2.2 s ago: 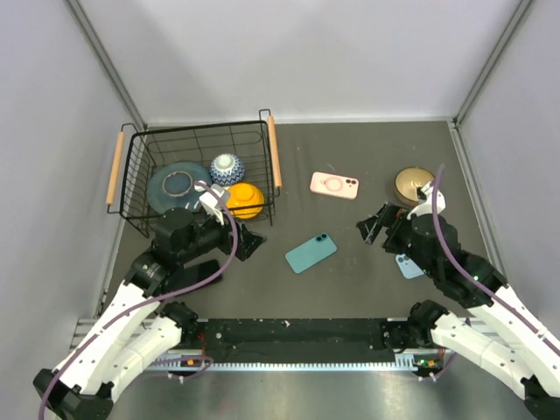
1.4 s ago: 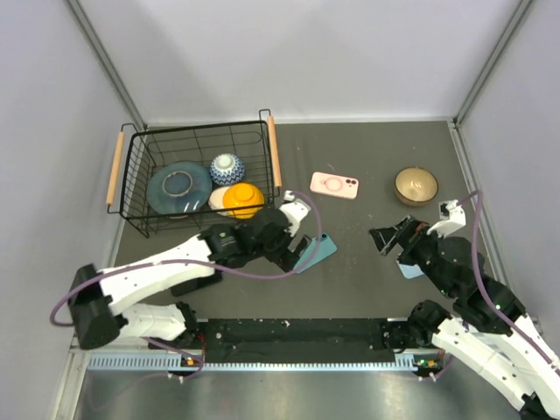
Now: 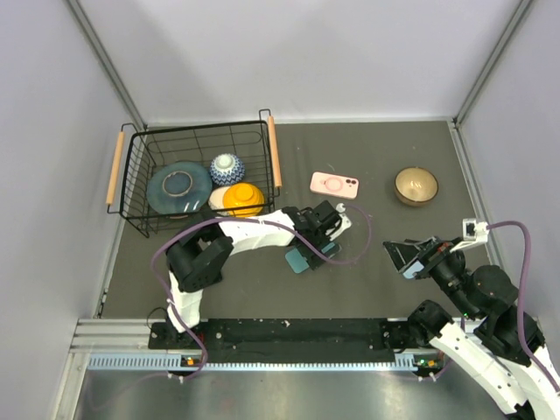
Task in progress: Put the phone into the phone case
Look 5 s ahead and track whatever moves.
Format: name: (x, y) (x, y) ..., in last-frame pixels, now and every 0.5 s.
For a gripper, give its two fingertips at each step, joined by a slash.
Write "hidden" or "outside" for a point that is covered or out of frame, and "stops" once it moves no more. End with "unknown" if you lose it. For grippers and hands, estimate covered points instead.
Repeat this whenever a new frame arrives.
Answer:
teal phone: (311, 253) (311, 253) (312, 254) (315, 258) (319, 263) (319, 262) hidden (327, 262) hidden hidden (312, 252)
robot's left gripper: (300, 242)/(315, 263) (302, 245)/(315, 262) (303, 247)/(318, 260) (309, 257)/(324, 266) (313, 261)/(326, 270) (310, 256)/(325, 267) (306, 250)/(320, 269) (313, 258)/(323, 276) (319, 266)/(319, 266) (316, 265)/(317, 266) (301, 263)/(301, 264)
robot's right gripper: (385, 239)/(405, 239) (384, 240)/(405, 240) (362, 251)/(381, 253) (341, 257)/(354, 265) (338, 251)/(342, 254) (340, 249)/(340, 249) (345, 251)/(345, 251) (348, 252)/(348, 252) (350, 247)/(354, 253) (373, 216)/(389, 225) (390, 218)/(411, 205)

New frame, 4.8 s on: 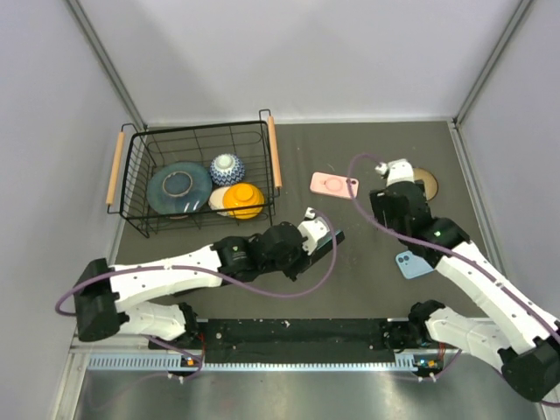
teal phone: (318, 250) (299, 257) (287, 262) (285, 262) (282, 261) (282, 258) (285, 254) (288, 251) (298, 246) (311, 242) (321, 239)
light blue phone case: (424, 260) (424, 260) (424, 260) (423, 260) (415, 261) (394, 265) (366, 264) (337, 263) stops
robot's left gripper: (308, 261)/(308, 262) (284, 268)/(284, 269) (272, 274)/(272, 275) (270, 273)/(270, 274) (265, 272)/(266, 273) (262, 268)/(262, 269) (262, 265)/(262, 266) (273, 264)/(273, 265) (284, 262)/(284, 263) (304, 256)/(305, 256) (314, 258)/(315, 258)
robot's right gripper: (385, 210)/(410, 204) (401, 239)/(411, 225) (399, 254)/(405, 240) (402, 256)/(409, 241) (390, 256)/(393, 248) (379, 245)/(379, 245) (351, 218)/(351, 218) (347, 247)/(352, 248) (332, 228)/(339, 226) (335, 239)/(331, 229) (331, 238)/(330, 236)

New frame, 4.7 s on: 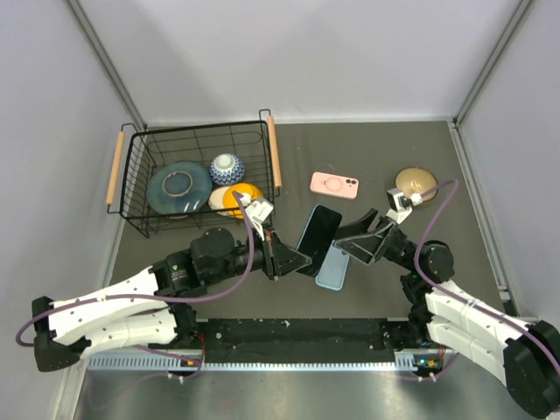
teal phone: (318, 241) (324, 238) (331, 236) (338, 253) (337, 261) (335, 263) (332, 262) (332, 262) (331, 262) (332, 263) (337, 265)
robot's left gripper: (310, 258)/(310, 258) (315, 257)/(317, 259) (303, 262)/(316, 271) (300, 266)/(300, 266) (315, 267)/(315, 267) (317, 272)/(317, 272) (319, 273)/(319, 273) (309, 273)/(309, 273) (315, 273)/(315, 273) (316, 275)/(316, 275) (322, 284)/(322, 284)
robot's right gripper: (334, 240)/(328, 231) (332, 236)/(332, 236) (340, 228)/(340, 228) (347, 249)/(347, 249) (348, 257)/(348, 257) (342, 258)/(342, 258) (341, 257)/(341, 257) (341, 257)/(341, 257) (338, 258)/(338, 258) (338, 256)/(338, 256) (345, 255)/(350, 259)

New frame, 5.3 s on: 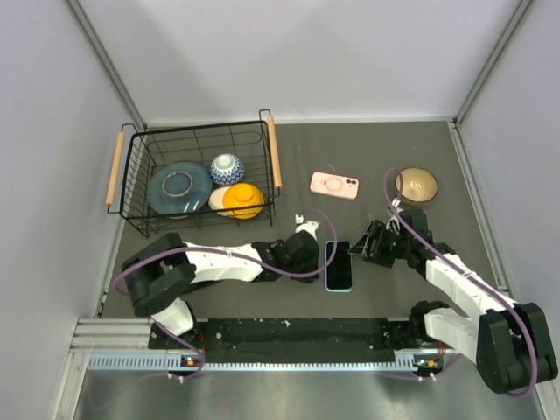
teal phone: (338, 266) (338, 266) (338, 266) (338, 265) (336, 263) (337, 264) (338, 264) (338, 257) (335, 248) (330, 258) (327, 260)
light blue phone case: (338, 266) (338, 266) (338, 266) (338, 265) (337, 263) (337, 264) (338, 264) (338, 257) (335, 248) (330, 258) (327, 260)
robot's left gripper: (315, 275)/(318, 276) (321, 275)/(327, 276) (325, 276)/(330, 276) (326, 276)/(327, 276) (325, 277)/(326, 277) (325, 277)/(326, 277) (326, 277)/(327, 277) (315, 273)/(326, 274) (315, 263)/(326, 267) (330, 266)/(331, 267) (328, 266)/(329, 267)
robot's right gripper: (350, 252)/(363, 258) (344, 259)/(356, 265) (342, 259)/(353, 266) (339, 260)/(348, 266) (339, 260)/(346, 264) (345, 264)/(345, 264) (343, 268)/(347, 270) (344, 267)/(344, 267) (345, 254)/(345, 254) (337, 267)/(337, 267) (340, 271)/(338, 267)

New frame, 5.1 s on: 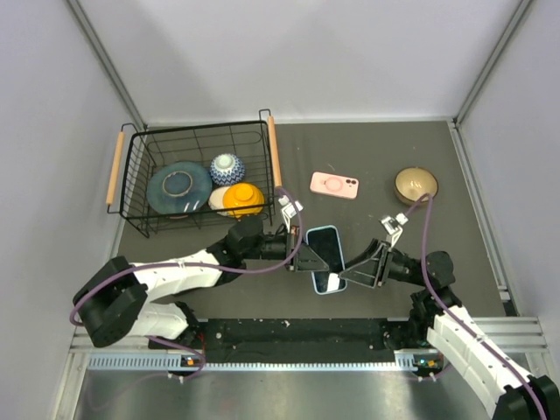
teal phone: (326, 260) (324, 259) (319, 266) (316, 274) (315, 280) (315, 283) (317, 279) (318, 275) (327, 268) (338, 260) (360, 265)
light blue phone case: (326, 260) (324, 259) (319, 266) (316, 274) (315, 280) (315, 283) (317, 279) (318, 275) (327, 268) (338, 260) (360, 265)
robot's left gripper: (328, 265)/(328, 265) (325, 260)/(327, 261) (319, 272)/(320, 273) (314, 287)/(314, 288) (315, 290)/(315, 291) (315, 289)/(315, 290) (316, 285)/(317, 286) (318, 281)/(319, 282) (316, 278)/(319, 280) (301, 274)/(316, 280) (252, 256)/(278, 251)
robot's right gripper: (338, 273)/(337, 269) (337, 273)/(337, 273) (339, 266)/(340, 261) (334, 257)/(337, 250) (328, 255)/(327, 250) (326, 252)/(326, 252) (326, 248)/(328, 247) (328, 256)/(328, 255) (326, 251)/(326, 251) (349, 241)/(349, 241) (371, 246)/(371, 246)

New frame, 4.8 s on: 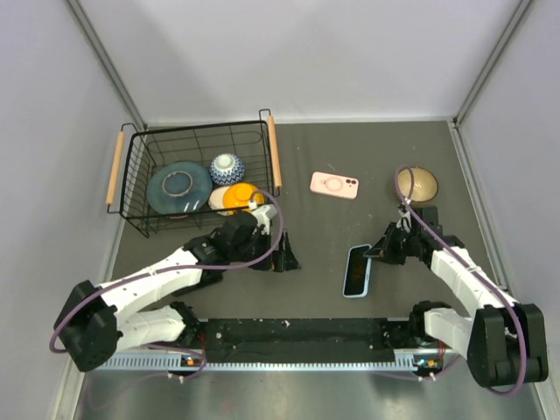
teal phone: (357, 270) (366, 257) stops
light blue phone case: (357, 270) (366, 257) stops
black phone: (195, 277) (195, 277) (195, 277) (195, 277) (197, 277) (204, 275) (215, 273) (215, 273) (217, 272) (239, 266) (241, 264)
robot's left gripper: (276, 264)/(299, 265) (218, 260)/(242, 246) (183, 277)/(198, 254) (159, 284)/(161, 273) (164, 288)/(164, 286) (176, 279)/(176, 279) (186, 282)/(186, 282) (187, 282)/(187, 282) (188, 282)/(188, 282) (217, 285)/(217, 285) (217, 258)/(219, 256)
robot's right gripper: (367, 256)/(367, 256) (375, 242)/(376, 243) (374, 240)/(383, 244) (371, 229)/(387, 237) (369, 222)/(384, 228) (373, 239)/(373, 240) (380, 241)/(380, 241) (380, 236)/(380, 236) (379, 229)/(383, 232) (373, 222)/(382, 225) (364, 234)/(373, 237)

